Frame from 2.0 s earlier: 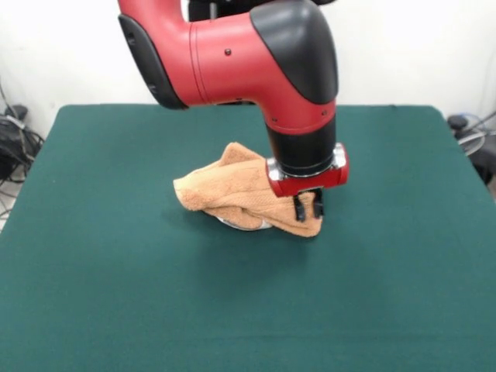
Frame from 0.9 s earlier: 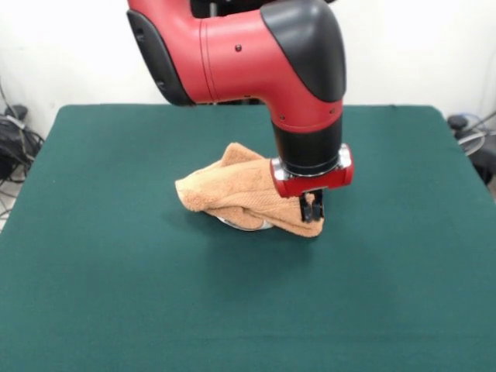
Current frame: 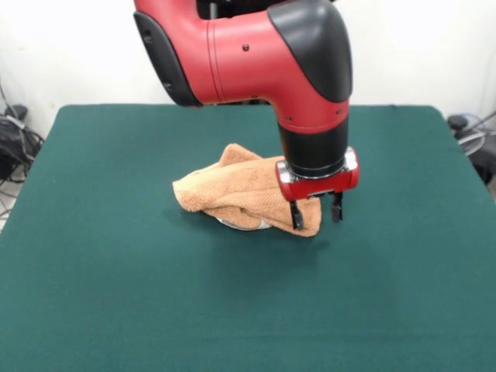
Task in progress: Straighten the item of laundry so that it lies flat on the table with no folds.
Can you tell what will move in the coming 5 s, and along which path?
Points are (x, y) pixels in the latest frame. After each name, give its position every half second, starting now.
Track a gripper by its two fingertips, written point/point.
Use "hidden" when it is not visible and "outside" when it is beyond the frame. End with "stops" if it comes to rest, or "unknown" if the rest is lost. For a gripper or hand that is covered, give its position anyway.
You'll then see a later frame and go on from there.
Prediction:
orange towel: (251, 190) (251, 190) (251, 190) (250, 190) (248, 189) (249, 188) (249, 188) (249, 186) (251, 178) (257, 166) (271, 142)
gripper: (336, 222)/(308, 228) (336, 224)/(308, 230) (335, 223)/(307, 230) (332, 224)/(304, 230) (317, 233)/(290, 239) (305, 238)/(303, 238) (305, 237)/(304, 238) (309, 232)/(308, 232) (313, 201)/(312, 201) (316, 173)/(315, 174) (325, 131)/(323, 132)

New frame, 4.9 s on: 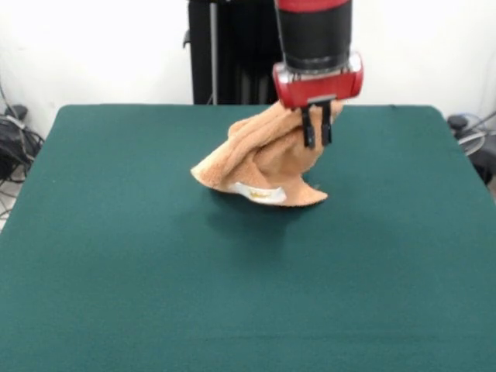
orange towel: (267, 152) (284, 105) (293, 93) (306, 99) (291, 112) (256, 126) (246, 132) (271, 149) (313, 141) (312, 137) (287, 124)
gripper: (323, 146)/(322, 146) (328, 85)/(327, 85) (337, 66)/(336, 67) (347, 73)/(346, 73) (350, 86)/(349, 86) (282, 109)/(281, 109) (278, 115)/(277, 116) (317, 134)/(316, 134) (374, 119)/(373, 120) (368, 111)/(367, 111) (330, 100)/(328, 100)

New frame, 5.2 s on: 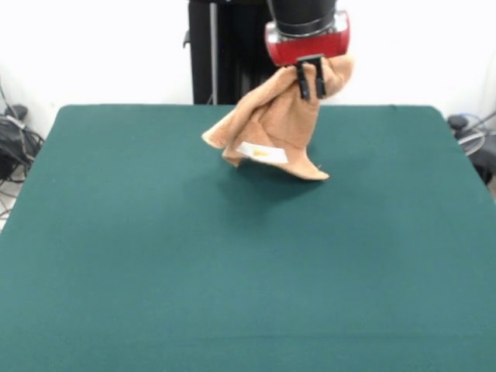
orange towel: (277, 119) (265, 128) (262, 135) (256, 135) (233, 126) (217, 124) (210, 126) (197, 125) (190, 133) (188, 168) (188, 169)
gripper: (318, 96)/(317, 96) (305, 107)/(304, 108) (304, 115)/(302, 116) (298, 118)/(297, 118) (260, 109)/(259, 109) (244, 104)/(243, 104) (238, 107)/(237, 107) (215, 103)/(214, 103) (211, 101)/(209, 102) (237, 96)/(208, 101) (251, 94)/(223, 100)

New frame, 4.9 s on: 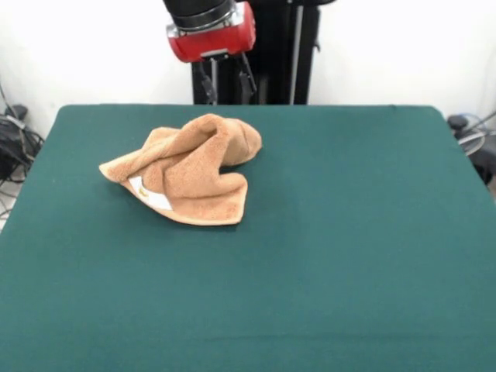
gripper: (246, 92)/(218, 98) (271, 104)/(243, 111) (302, 117)/(275, 125) (298, 119)/(271, 128) (299, 121)/(271, 129) (285, 127)/(256, 133) (268, 136)/(240, 142) (257, 152)/(230, 157) (251, 165)/(225, 169) (258, 168)/(231, 173) (253, 162)/(225, 167)

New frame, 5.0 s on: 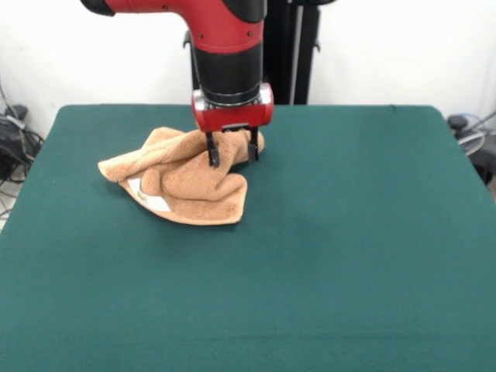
gripper: (252, 161)/(224, 166) (248, 157)/(220, 161) (246, 158)/(218, 162) (237, 163)/(208, 167) (239, 171)/(208, 174) (260, 174)/(229, 178) (266, 190)/(235, 194) (274, 201)/(246, 206) (270, 205)/(243, 210) (267, 205)/(240, 210) (268, 208)/(240, 213)

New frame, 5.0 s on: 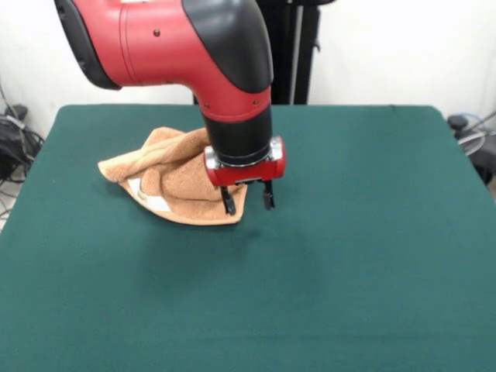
gripper: (268, 208)/(240, 213) (273, 213)/(245, 218) (269, 212)/(241, 217) (260, 189)/(231, 194) (256, 181)/(227, 186) (244, 175)/(216, 180) (259, 187)/(232, 191) (277, 192)/(249, 197) (274, 191)/(247, 197) (273, 193)/(246, 198) (268, 197)/(242, 202)

